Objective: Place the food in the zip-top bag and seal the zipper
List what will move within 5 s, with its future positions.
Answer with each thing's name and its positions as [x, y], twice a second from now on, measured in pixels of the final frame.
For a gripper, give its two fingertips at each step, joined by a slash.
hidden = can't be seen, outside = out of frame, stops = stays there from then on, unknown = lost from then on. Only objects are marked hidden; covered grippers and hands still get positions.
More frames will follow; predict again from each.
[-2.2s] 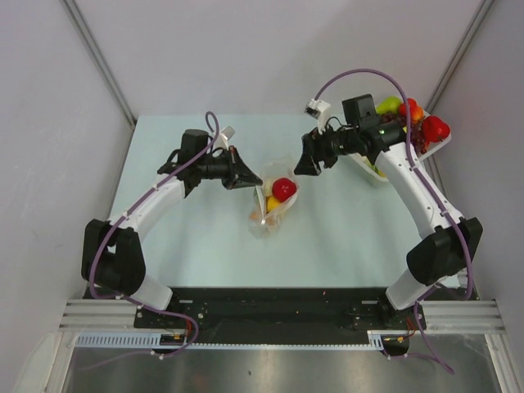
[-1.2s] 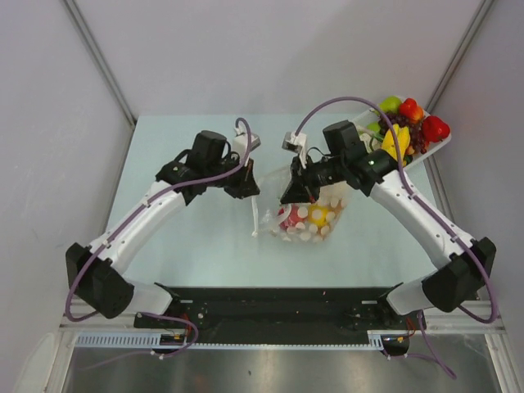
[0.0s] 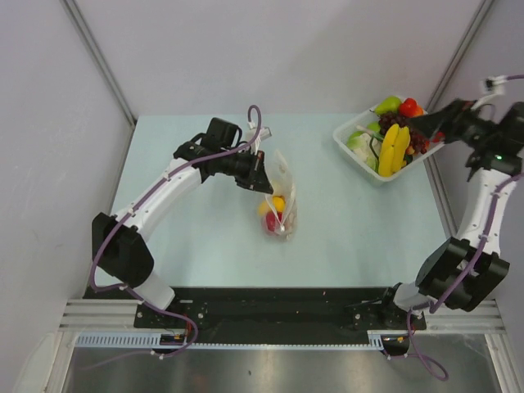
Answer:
clear polka-dot zip-top bag: [278, 200] [279, 200] [279, 200] [277, 201] [277, 201] [277, 201] [281, 205] [288, 213] stops
red bell pepper: [436, 129] [436, 129] [435, 129] [434, 130] [433, 130] [423, 98] [375, 108] [302, 163] [294, 190] [294, 202] [293, 209]
red apple: [274, 221] [275, 221] [276, 220] [273, 220] [273, 220] [273, 220] [275, 226] [279, 235] stops
yellow lemon: [277, 204] [277, 204] [278, 204] [274, 203] [274, 203] [274, 203] [277, 207] [281, 213] stops
white radish with green leaves: [277, 188] [277, 188] [277, 188] [276, 188] [276, 188] [276, 188] [280, 190] [286, 195] stops
right gripper: [410, 120]/[427, 138] [437, 108]/[447, 124] [430, 120]/[433, 134] [424, 121]/[429, 138] [423, 121]/[427, 138] [416, 90]/[415, 110] [372, 102]/[368, 121] [303, 159]/[297, 173] [293, 182]/[287, 195] [306, 174]/[310, 186] [352, 132]/[372, 146]

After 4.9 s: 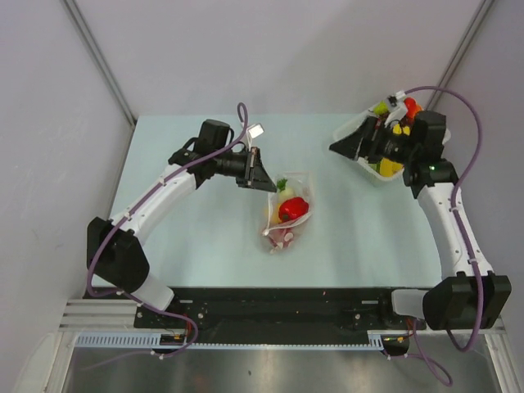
small red tomato: [408, 107] [408, 107] [408, 107] hidden hidden hidden [362, 101] [325, 144] [297, 180] [271, 215] [270, 216]
right gripper: [330, 147]/[352, 158] [409, 96]/[422, 116] [416, 93]/[427, 111] [411, 99]/[419, 116] [407, 104]/[411, 120] [394, 94]/[389, 111] [369, 95]/[354, 115] [342, 130]/[338, 145] [325, 158]/[333, 167] [311, 182]/[330, 187] [352, 139]/[372, 149]

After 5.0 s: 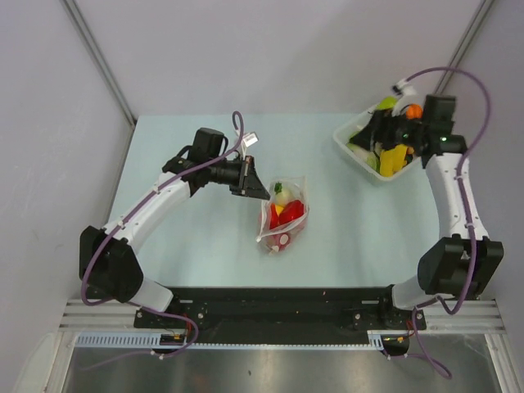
bunch of purple grapes: [403, 129] [403, 129] [403, 129] [403, 129] [403, 128] [414, 117] [418, 88] [365, 95] [303, 158] [296, 192] [290, 198]
right gripper: [350, 140]/[369, 150] [425, 104]/[439, 115] [414, 123]/[426, 132] [412, 122]/[421, 130] [416, 123]/[419, 126] [427, 97]/[429, 100] [432, 66]/[434, 70] [379, 62]/[381, 66] [305, 130]/[307, 133] [282, 169]/[285, 171] [276, 174]/[279, 176]

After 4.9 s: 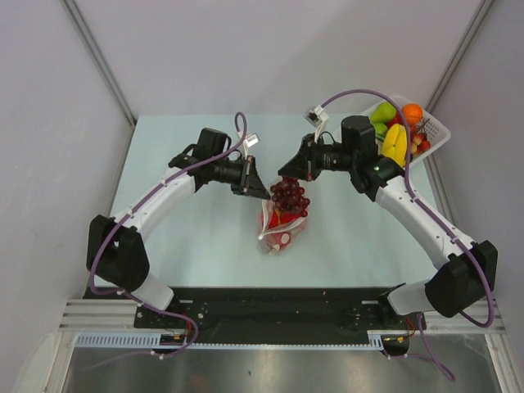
clear polka-dot zip-top bag: [283, 214] [283, 215] [283, 216] [283, 216] [289, 215] [287, 215] [286, 215] [287, 216] [289, 218] [290, 217] [285, 224]
red bell pepper: [292, 213] [292, 215] [294, 215] [295, 215] [300, 222] [297, 226] [296, 228] [297, 230] [298, 231] [299, 231] [294, 238]
small red tomato: [270, 218] [269, 219] [267, 219] [267, 219] [273, 216] [274, 216] [272, 217] [270, 218] [271, 219] [273, 222] [267, 232]
bunch of purple grapes: [290, 196] [288, 205] [286, 208] [284, 208] [287, 205] [286, 204] [286, 203] [286, 206] [288, 207] [289, 207] [282, 210]
red apple: [278, 240] [278, 240] [278, 240] [278, 240] [281, 241] [278, 240] [276, 240] [277, 241] [278, 242] [278, 242] [278, 251]
left gripper: [270, 197]/[269, 200] [270, 197]/[269, 199] [269, 196]/[267, 198] [269, 195]/[266, 198] [275, 191]/[273, 194] [277, 200]/[273, 203] [269, 217]/[265, 221] [241, 220]/[247, 247] [250, 214]/[255, 238] [259, 217]/[260, 225] [260, 223]/[260, 226]
right gripper: [278, 172]/[280, 174] [270, 183]/[273, 186] [284, 187]/[305, 197] [301, 206]/[308, 210] [299, 208]/[301, 211] [297, 210]/[300, 213] [300, 212]/[302, 214] [303, 216]/[305, 219] [307, 219]/[310, 222] [308, 222]/[311, 225] [308, 205]/[305, 228]

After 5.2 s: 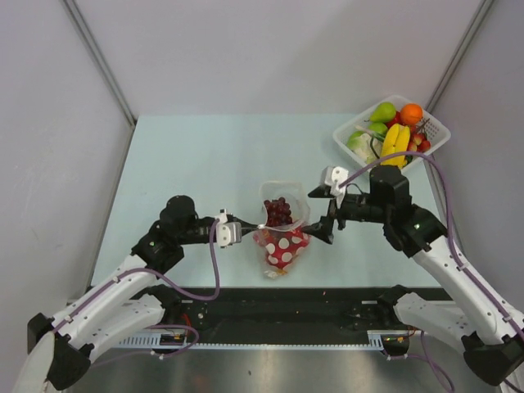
red bell pepper: [292, 242] [287, 247] [287, 249] [289, 245] [287, 241] [286, 241] [285, 244] [284, 247] [283, 247] [281, 247] [284, 243]
left gripper: [260, 226]/[259, 228] [260, 230]/[259, 233] [259, 229]/[259, 233] [259, 220]/[259, 228] [259, 211]/[258, 215] [261, 213]/[260, 216] [260, 218]/[259, 222] [259, 223]/[258, 227] [260, 221]/[259, 224] [262, 216]/[261, 221] [263, 209]/[263, 219]
right gripper: [308, 195]/[301, 229] [268, 205]/[270, 235] [261, 219]/[267, 232] [260, 219]/[262, 225] [261, 212]/[262, 216] [264, 213]/[264, 217] [261, 213]/[263, 222] [259, 214]/[261, 226] [260, 219]/[262, 222] [265, 212]/[266, 216] [268, 205]/[268, 209]

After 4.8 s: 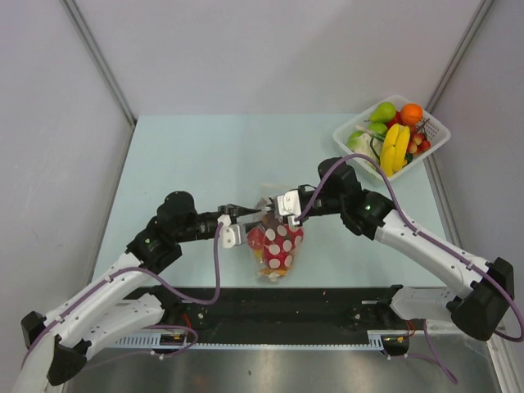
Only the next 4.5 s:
red bell pepper: [283, 243] [284, 243] [283, 243] [278, 245] [283, 232] [278, 245] [277, 246] [276, 247] [274, 245] [280, 236]
small red tomato: [256, 238] [257, 235] [257, 233] [256, 231] [264, 218] [264, 221] [263, 223] [262, 223] [260, 222] [261, 216]
bunch of purple grapes: [274, 215] [276, 214] [276, 214] [275, 218] [291, 210] [289, 222] [287, 223] [287, 223] [283, 219] [289, 211]
red apple: [275, 256] [275, 255] [272, 255] [262, 256] [263, 240] [257, 248] [255, 249] [255, 250] [253, 251] [257, 242]
yellow lemon: [277, 267] [275, 266] [269, 266] [257, 268] [259, 249] [246, 254] [245, 255] [244, 256] [244, 259] [252, 250]
left gripper: [261, 210]/[262, 222] [267, 207]/[267, 213] [268, 206]/[267, 210] [261, 209]/[260, 212] [258, 206]/[257, 208] [264, 189]/[266, 217] [269, 201]/[270, 212] [271, 205]/[271, 208] [265, 205]/[265, 209] [254, 204]/[253, 208]
right gripper: [267, 205]/[268, 210] [269, 205]/[269, 209] [270, 204]/[270, 208] [268, 202]/[269, 207] [287, 194]/[289, 198] [280, 203]/[281, 207] [275, 204]/[276, 208] [273, 205]/[274, 209] [277, 203]/[278, 206] [295, 194]/[296, 198]

